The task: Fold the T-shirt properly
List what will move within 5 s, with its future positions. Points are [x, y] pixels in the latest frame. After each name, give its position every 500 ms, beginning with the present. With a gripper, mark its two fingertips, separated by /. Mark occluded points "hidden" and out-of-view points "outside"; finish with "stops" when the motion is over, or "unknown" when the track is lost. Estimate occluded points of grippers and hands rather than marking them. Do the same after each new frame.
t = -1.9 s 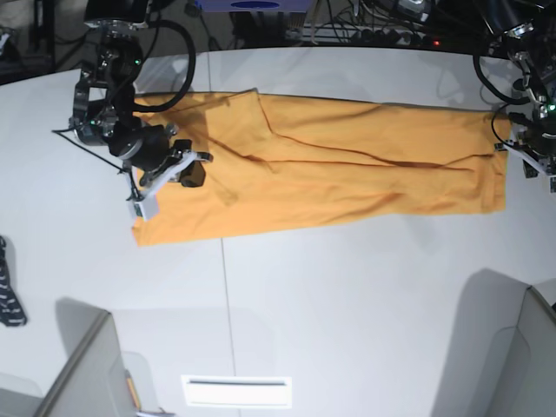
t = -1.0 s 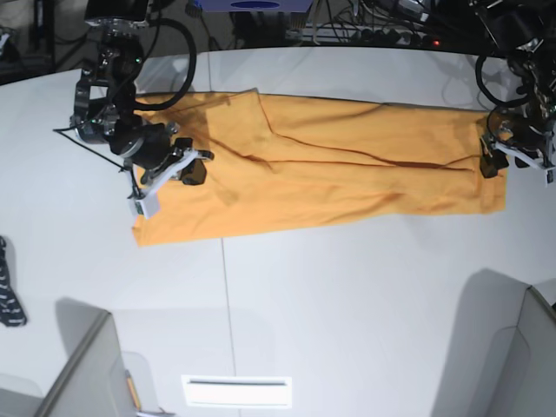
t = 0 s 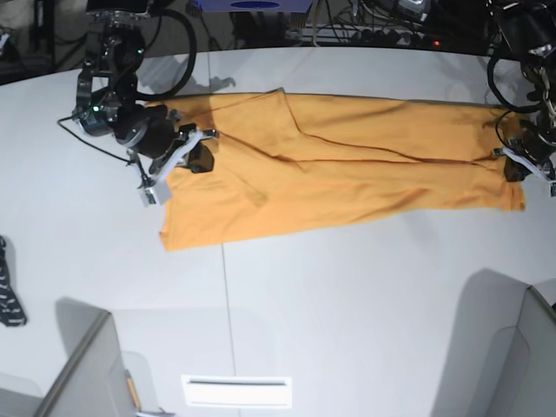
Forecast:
orange T-shirt: [323, 164] [305, 164] [295, 164] [291, 165] [286, 165] [284, 165] [284, 165] [284, 165] [284, 165] [282, 169] [281, 175]
robot's left gripper: [508, 177]/[506, 178] [451, 179]/[448, 178] [378, 177]/[375, 177] [331, 185]/[328, 184] [332, 184]/[329, 183] [285, 182]/[245, 161] [341, 209]/[341, 209] [481, 151]/[481, 151] [497, 141]/[497, 141] [441, 154]/[441, 154] [396, 163]/[396, 163]
robot's right gripper: [207, 174]/[207, 174] [207, 176]/[207, 176] [206, 176]/[206, 177] [207, 175]/[206, 175] [211, 175]/[211, 175] [179, 184]/[179, 184] [162, 182]/[162, 182] [164, 195]/[139, 187] [209, 185]/[186, 182] [206, 178]/[193, 177] [190, 190]/[189, 190]

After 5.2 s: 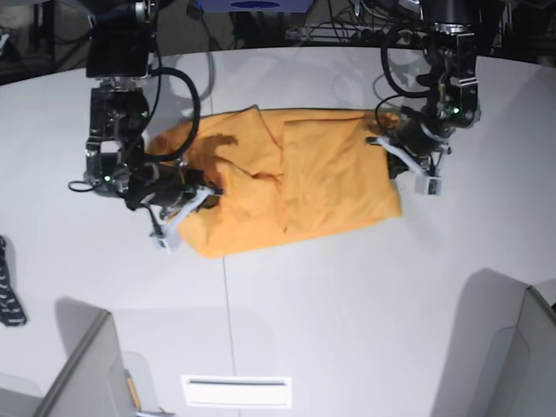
orange T-shirt: [280, 177] [309, 180] [325, 177] [329, 177] [329, 176] stops
robot's left gripper: [378, 170]/[378, 170] [374, 173]/[374, 173] [379, 172]/[379, 172] [402, 163]/[402, 163] [472, 167]/[472, 167] [474, 168]/[473, 168] [510, 166]/[510, 166] [511, 159]/[511, 159] [511, 161]/[511, 161] [480, 166]/[480, 166] [426, 183]/[404, 182]
robot's right gripper: [213, 205]/[212, 205] [302, 210]/[301, 211] [354, 194]/[353, 195] [374, 189]/[339, 197] [389, 195]/[350, 207] [426, 192]/[396, 212] [298, 217]/[298, 217] [344, 201]/[344, 201] [402, 218]/[402, 218] [351, 249]/[351, 249] [215, 216]/[215, 216]

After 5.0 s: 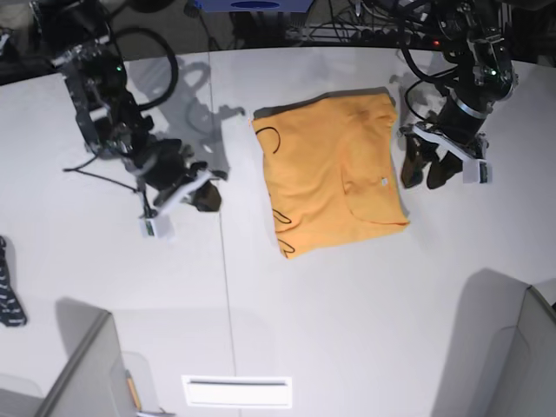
orange T-shirt: [331, 172] [331, 172] [334, 170] [338, 168] [330, 158] [316, 150] [300, 154] [288, 157] [284, 154] [287, 162] [283, 163]
robot's left gripper: [426, 183]/[404, 182] [426, 163]/[389, 165] [396, 165]/[360, 167] [383, 156]/[381, 156] [371, 158]/[368, 156] [350, 169]/[349, 166] [321, 197]/[321, 193] [284, 197]/[285, 194] [298, 197]/[299, 194] [306, 207]/[306, 203] [288, 209]/[288, 205]
robot's right gripper: [215, 216]/[215, 216] [211, 201]/[211, 201] [212, 195]/[212, 195] [195, 189]/[195, 189] [145, 156]/[145, 156] [114, 133]/[114, 133] [113, 126]/[112, 126] [113, 120]/[113, 120] [113, 122]/[113, 121] [114, 131]/[114, 130] [114, 130]/[114, 130]

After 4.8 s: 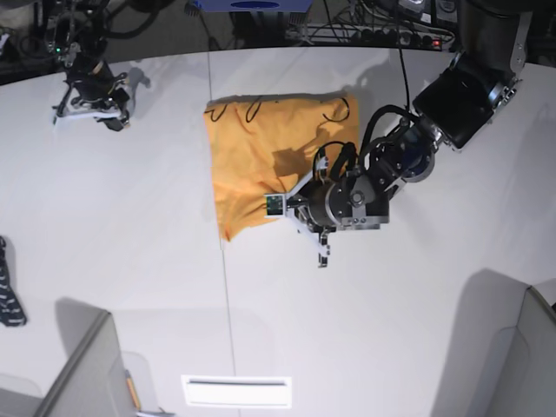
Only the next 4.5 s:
robot's left gripper: [295, 209]/[295, 205] [291, 209]/[291, 206] [289, 237]/[290, 201] [307, 311]/[293, 259] [359, 190]/[359, 190] [360, 52]/[360, 52] outside outside outside outside
robot's right gripper: [114, 130]/[114, 130] [114, 130]/[114, 130] [114, 129]/[114, 129] [113, 126]/[113, 126] [103, 108]/[103, 108] [104, 27]/[104, 27] outside outside outside outside

